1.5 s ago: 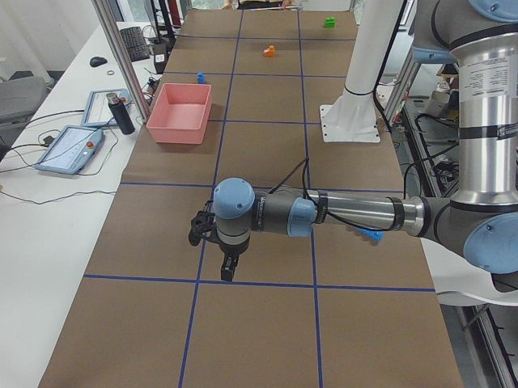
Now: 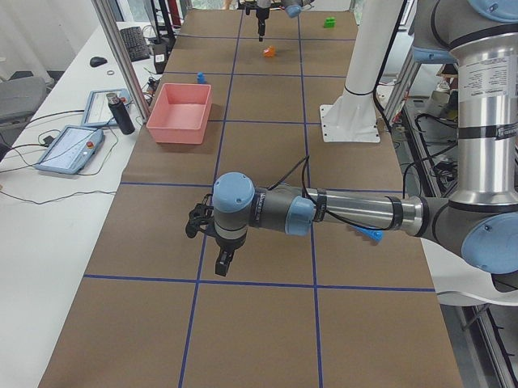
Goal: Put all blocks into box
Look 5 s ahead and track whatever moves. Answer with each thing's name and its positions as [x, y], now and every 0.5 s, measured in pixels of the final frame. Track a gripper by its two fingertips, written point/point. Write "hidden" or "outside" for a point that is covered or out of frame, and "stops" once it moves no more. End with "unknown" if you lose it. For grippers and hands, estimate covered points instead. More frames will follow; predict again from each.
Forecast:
orange block: [269, 51] [269, 51] [269, 52] [261, 53] [233, 58] [204, 62] [193, 82] [187, 105] [186, 109] stops
robot's left gripper: [224, 270]/[234, 242] [224, 270]/[234, 243] [224, 270]/[234, 242] [224, 269]/[234, 242] [223, 268]/[234, 241] [223, 268]/[233, 241] [221, 267]/[232, 240] [217, 262]/[229, 235] [207, 234]/[222, 210] [229, 212]/[246, 195] [242, 211]/[259, 199]
robot's right gripper: [261, 42]/[261, 34] [266, 52]/[266, 44] [268, 53]/[268, 49] [266, 51]/[265, 48] [242, 48]/[242, 46] [203, 60]/[204, 58] [177, 76]/[179, 73] [177, 88]/[181, 83] [182, 83]/[189, 73] [197, 69]/[202, 59] [212, 51]/[216, 42]

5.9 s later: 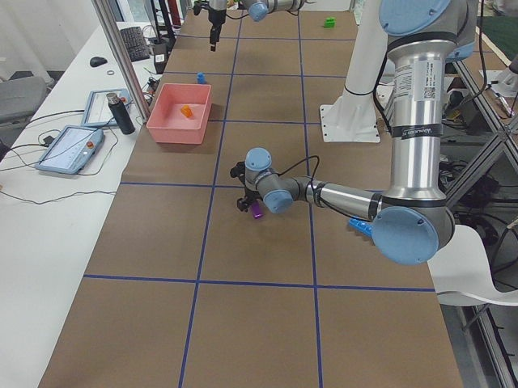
purple block: [256, 210] [248, 192] [241, 173] [216, 141] [184, 105] [167, 101] [176, 115] [184, 127] stops
small blue block: [201, 78] [201, 78] [201, 78] hidden hidden hidden hidden hidden hidden hidden [181, 78]
robot's left gripper: [245, 210]/[261, 199] [250, 206]/[257, 202] [247, 191]/[252, 186] [217, 139]/[219, 132] [178, 104]/[177, 97] [172, 106]/[171, 95] [179, 107]/[179, 90] [180, 108]/[180, 91] [181, 109]/[181, 92] [189, 129]/[191, 111] [204, 167]/[211, 148]
robot's right gripper: [213, 50]/[217, 41] [213, 50]/[217, 42] [212, 49]/[216, 40] [207, 48]/[210, 39] [194, 54]/[197, 46] [193, 61]/[196, 52] [199, 72]/[201, 63] [202, 82]/[204, 72] [199, 79]/[200, 75] [179, 67]/[182, 65] [181, 81]/[187, 77]

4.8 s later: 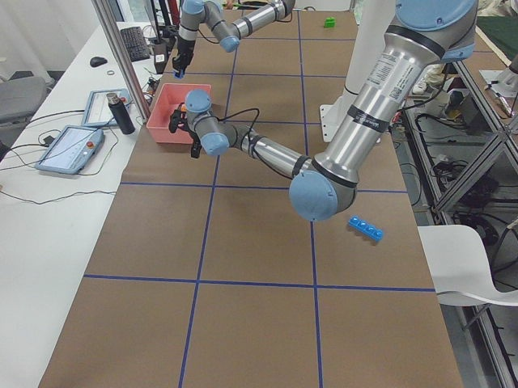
small blue block: [178, 73] [184, 85] [191, 98] [195, 107] stops
long blue block: [365, 229] [365, 229] [365, 229] [365, 229] [365, 229] hidden hidden hidden hidden [275, 145] [234, 113]
robot's left gripper: [197, 154]/[202, 136] [225, 178]/[233, 158] [278, 209]/[288, 191] [320, 226]/[331, 208] [344, 227]/[355, 210] [356, 231]/[365, 216] [360, 231]/[368, 220] [352, 222]/[356, 216] [313, 185]/[315, 179] [268, 141]/[270, 134] [224, 105]/[225, 99]
robot's right gripper: [177, 75]/[181, 73] [189, 75]/[197, 66] [214, 57]/[219, 48] [234, 45]/[237, 35] [238, 42]/[241, 33] [238, 42]/[241, 33] [238, 42]/[241, 33] [238, 41]/[240, 32] [239, 38]/[240, 29] [246, 29]/[245, 19] [253, 17]/[251, 8]

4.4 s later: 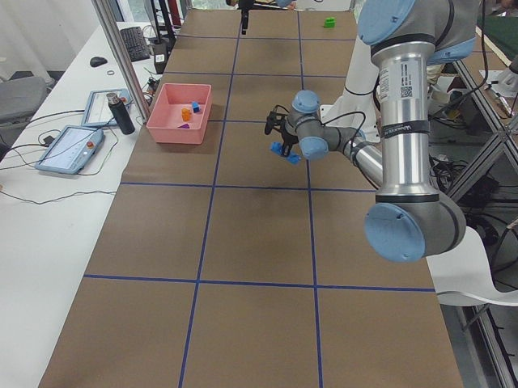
long blue block: [285, 153] [244, 121] [207, 93] [200, 101] [193, 109] [187, 116] stops
green block: [329, 23] [329, 23] [329, 23] [329, 23] [329, 23] [329, 23] [329, 23] [329, 23] [328, 24] [323, 24] [318, 24]
robot's left gripper: [279, 152]/[281, 145] [234, 111]/[236, 105] [197, 93]/[197, 87] [182, 95]/[182, 85] [190, 99]/[190, 84] [196, 104]/[196, 88] [199, 105]/[199, 88] [201, 102]/[202, 85] stops
robot's right gripper: [244, 32]/[244, 22] [251, 19]/[249, 9] [262, 17]/[259, 8] [271, 17]/[268, 9] [285, 16]/[283, 8] [307, 17]/[305, 10] [324, 18]/[322, 11] [330, 20]/[328, 13] [334, 20]/[331, 15] [333, 22]/[331, 18] [328, 22]/[327, 20]

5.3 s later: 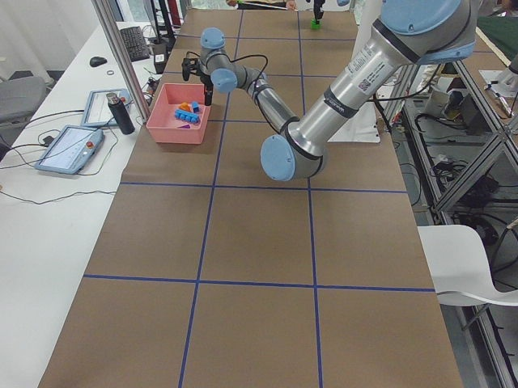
green block: [315, 24] [278, 28] [240, 33] [210, 42] [200, 68] [190, 94] [189, 100] stops
robot's left gripper: [208, 106]/[209, 89] [216, 120]/[220, 104] [213, 134]/[219, 118] [204, 149]/[213, 134] [198, 158]/[209, 142] [199, 161]/[210, 145] [210, 190]/[220, 173] [221, 236]/[230, 212] [235, 279]/[245, 252] [232, 292]/[242, 262] [224, 290]/[236, 260]
robot's right gripper: [316, 23]/[315, 21] [276, 21]/[275, 19] [235, 14]/[235, 12] [206, 45]/[208, 42] [186, 73]/[189, 70] [182, 82]/[189, 74] [189, 62]/[194, 54] [212, 31]/[214, 24] [235, 13]/[235, 6] [256, 13]/[257, 6] [268, 7]/[269, 0]

